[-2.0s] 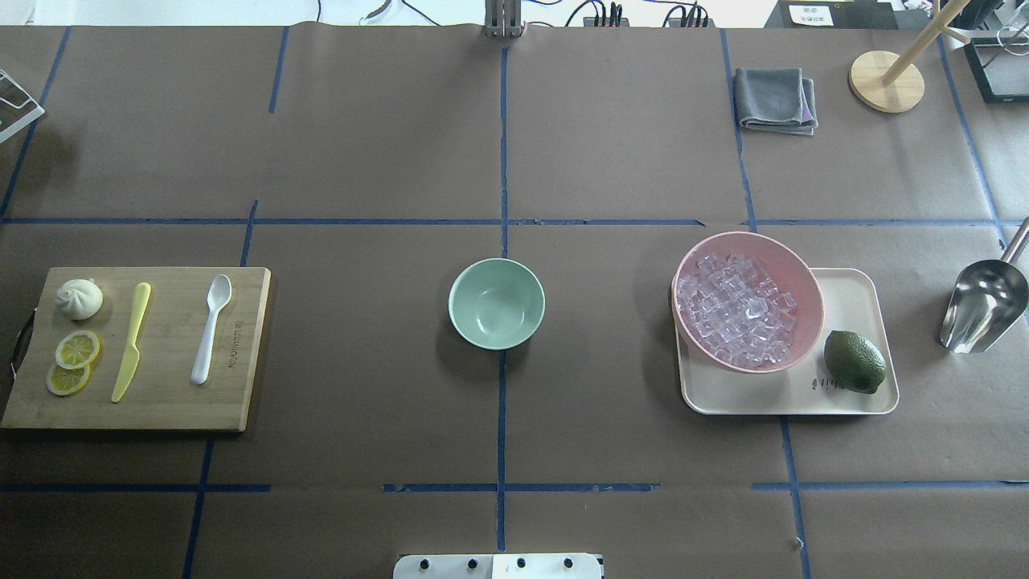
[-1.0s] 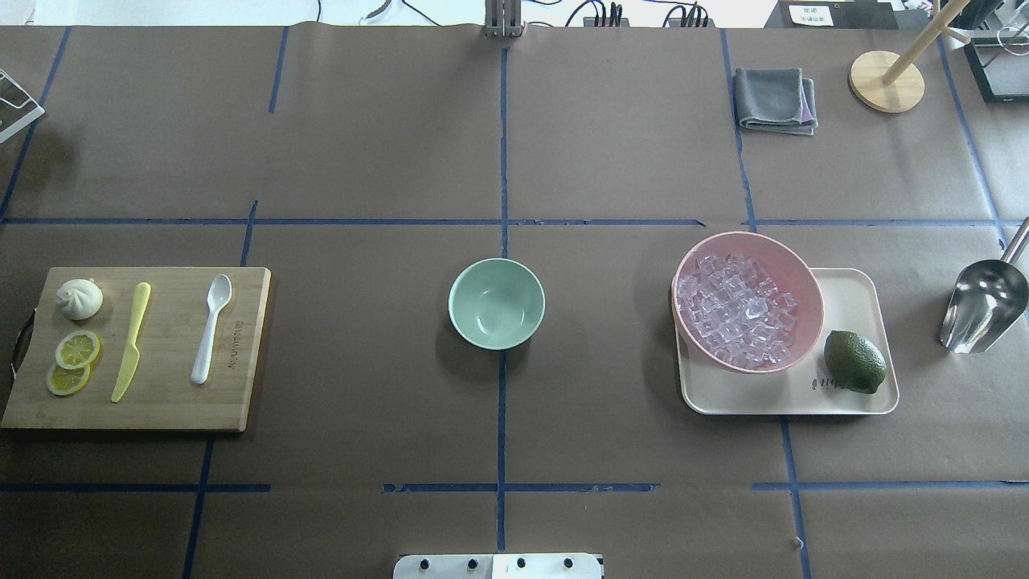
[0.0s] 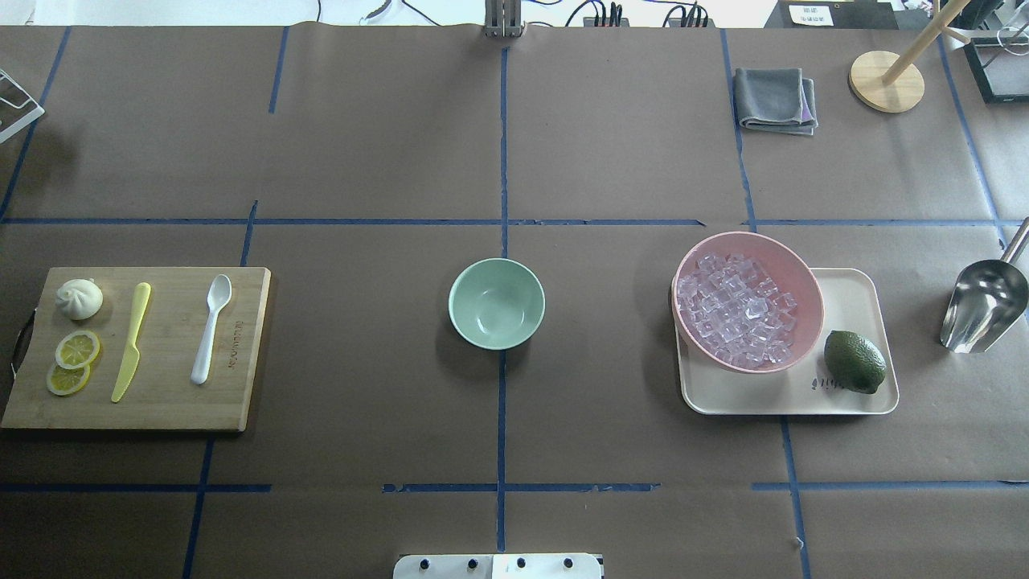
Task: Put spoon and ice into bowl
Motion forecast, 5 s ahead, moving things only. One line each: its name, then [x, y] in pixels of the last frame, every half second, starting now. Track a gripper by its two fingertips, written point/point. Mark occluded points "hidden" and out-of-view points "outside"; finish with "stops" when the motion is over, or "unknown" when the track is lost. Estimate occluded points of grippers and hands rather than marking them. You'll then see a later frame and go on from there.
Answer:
white plastic spoon: [211, 326] [211, 326] [211, 326] [211, 326] [211, 326] [213, 325] [228, 320] [346, 312] [462, 305] [490, 309] [490, 323]
robot's left gripper: outside outside [36, 269]/[94, 277] [176, 307]/[231, 319] [192, 318]/[241, 329] [205, 325]/[228, 330] [221, 322]/[229, 324] [334, 301]/[343, 301] [470, 301]/[479, 300] [483, 300]/[497, 297] [453, 297]/[512, 287]

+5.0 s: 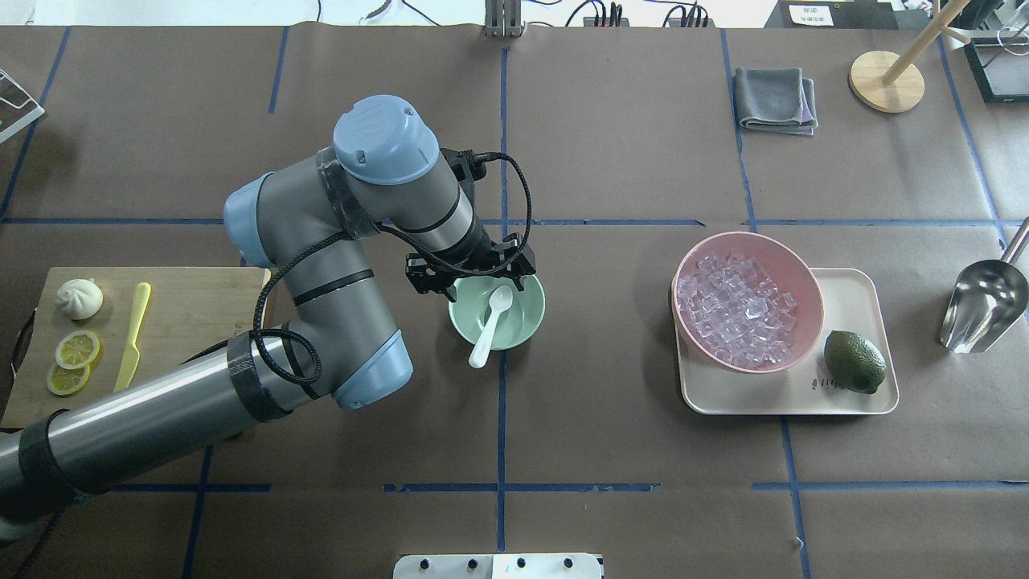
clear ice cube: [733, 307] [733, 307] [733, 307] [733, 307] [733, 307] [733, 307] hidden [576, 302] [524, 301] hidden [508, 299]
robot's left gripper: [457, 297]/[513, 288] [370, 303]/[430, 293] [295, 311]/[355, 301] [286, 311]/[348, 299] [286, 311]/[348, 299] [286, 312]/[348, 300] [287, 312]/[349, 300] [274, 309]/[337, 298] [234, 307]/[298, 294] [222, 307]/[285, 293] [146, 307]/[211, 300]
robot's right gripper: outside [962, 259]/[1023, 263] [768, 267]/[830, 276] [713, 307]/[771, 306] [719, 311]/[771, 303] [732, 312]/[763, 306] [732, 309]/[748, 306] [618, 299]/[636, 299] [507, 297]/[525, 301] [481, 301]/[511, 309] [531, 265]/[592, 283]

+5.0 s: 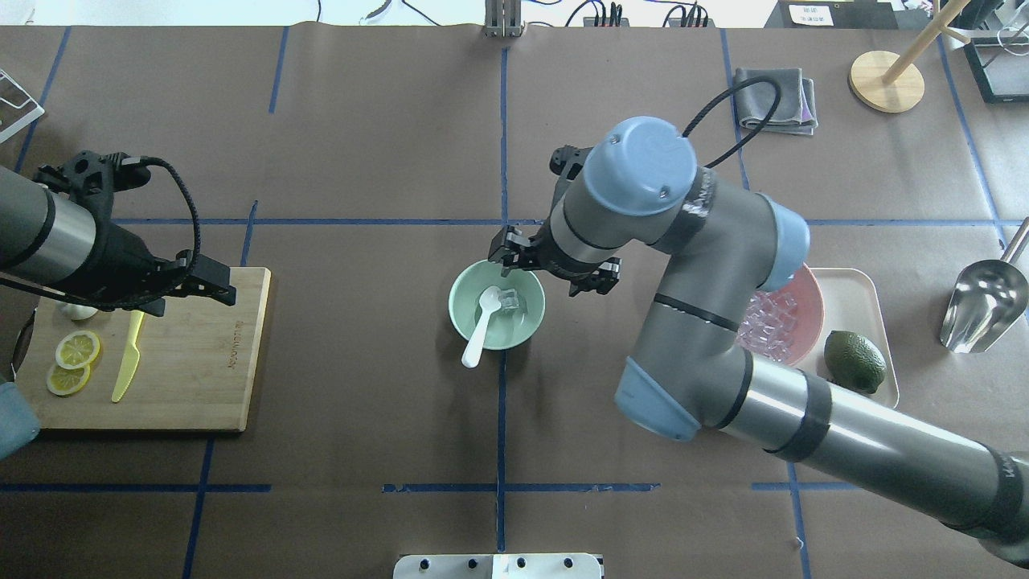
robot's left gripper: [159, 308]/[224, 298] outside/[48, 300] outside outside outside outside outside stops
robot's right gripper: [517, 269]/[578, 287] [743, 232]/[807, 242] [997, 248]/outside outside outside outside outside stops

